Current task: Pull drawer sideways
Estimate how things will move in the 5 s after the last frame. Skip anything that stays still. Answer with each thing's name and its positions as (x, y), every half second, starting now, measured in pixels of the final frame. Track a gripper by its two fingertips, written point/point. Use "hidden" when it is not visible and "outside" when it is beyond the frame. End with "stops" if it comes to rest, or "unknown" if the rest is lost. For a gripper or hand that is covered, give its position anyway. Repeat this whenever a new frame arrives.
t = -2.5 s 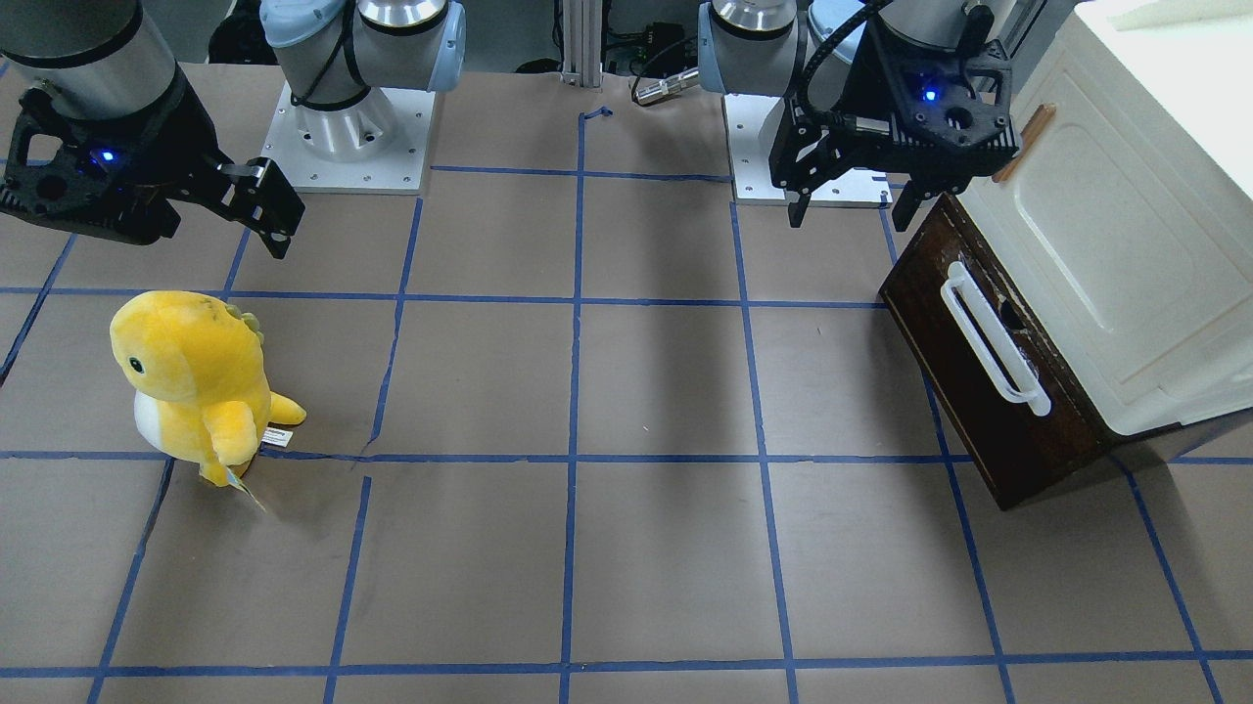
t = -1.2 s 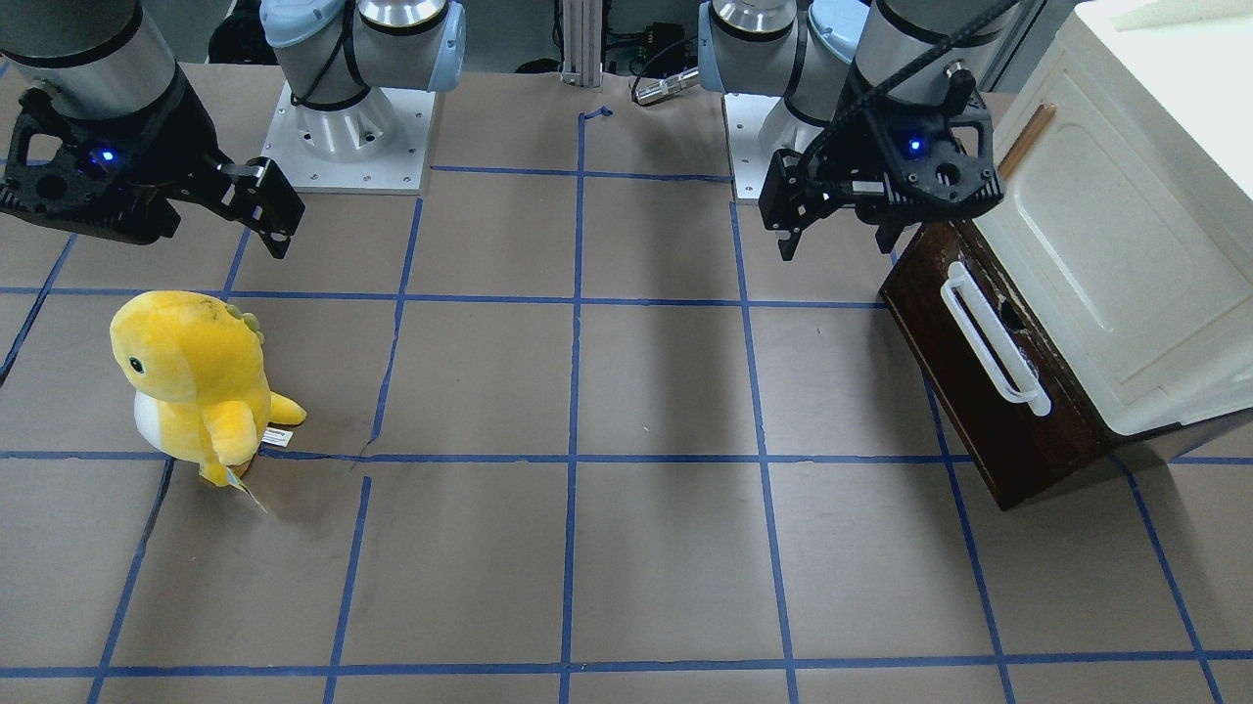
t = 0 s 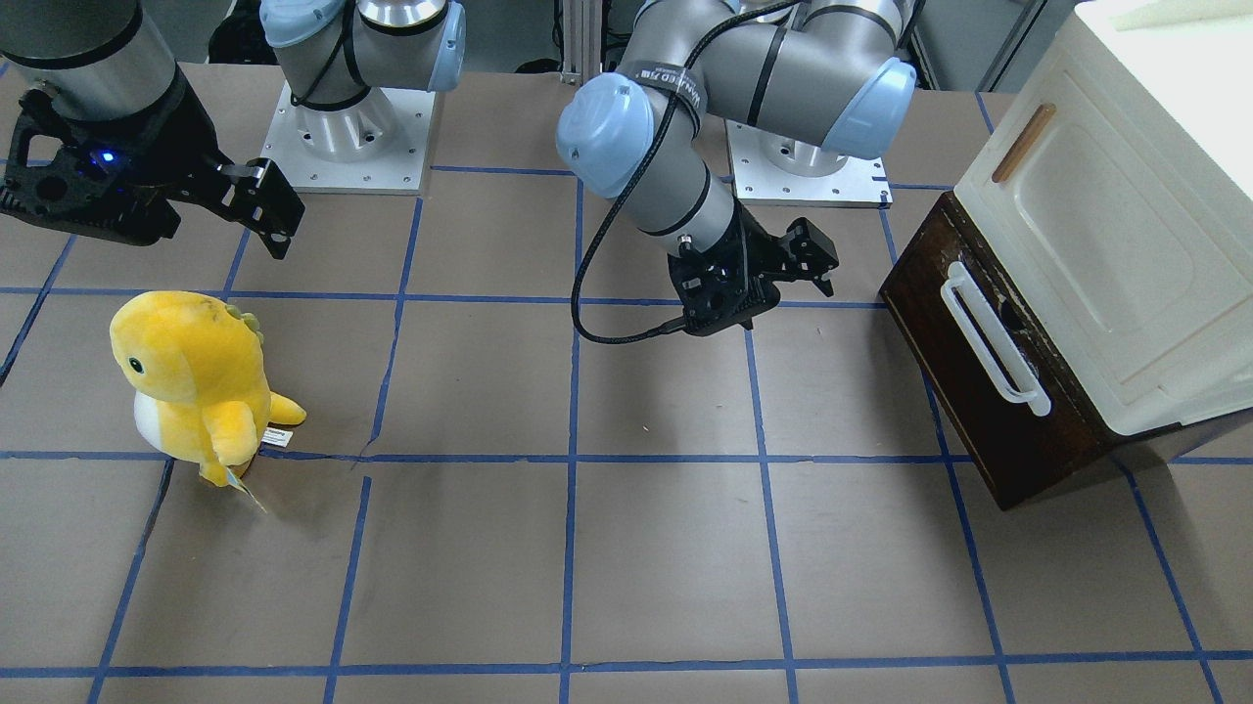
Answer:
robot's left gripper: (862, 297)/(798, 330) (961, 307)/(903, 337) (1015, 324)/(964, 351) (1034, 330)/(985, 355) (1031, 334)/(984, 360) (1033, 333)/(992, 360) (1033, 335)/(1000, 359) (1027, 345)/(1013, 355) stops

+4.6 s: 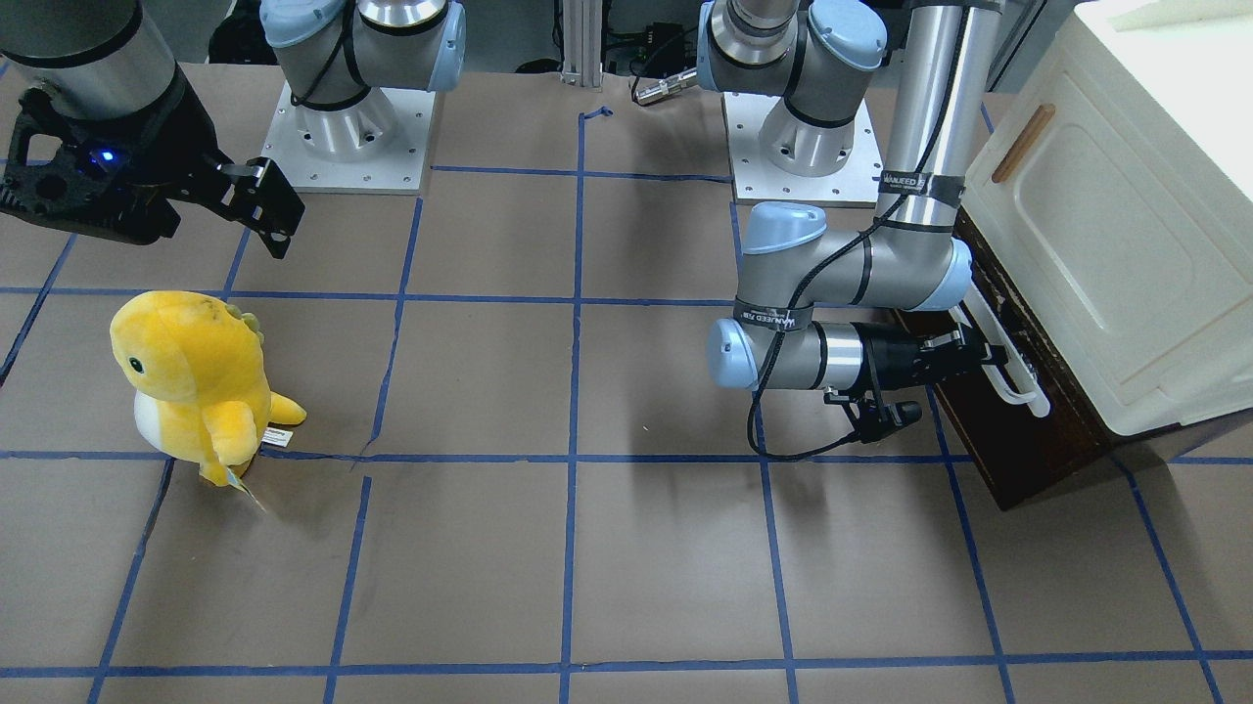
dark brown drawer with white handle: (1061, 329) (1059, 332) (1053, 335) (1042, 338) (1030, 341) (1013, 345) (996, 350) (980, 355) stops
robot's left gripper: (1024, 354)/(1014, 360) (1027, 356)/(1017, 363) (1019, 366)/(1009, 372) (1000, 368)/(990, 373) (989, 371)/(979, 376) (975, 373)/(965, 379) (954, 382)/(944, 387) (935, 391)/(925, 396) (925, 392)/(914, 398) (925, 380)/(888, 395) (868, 363)/(812, 371)

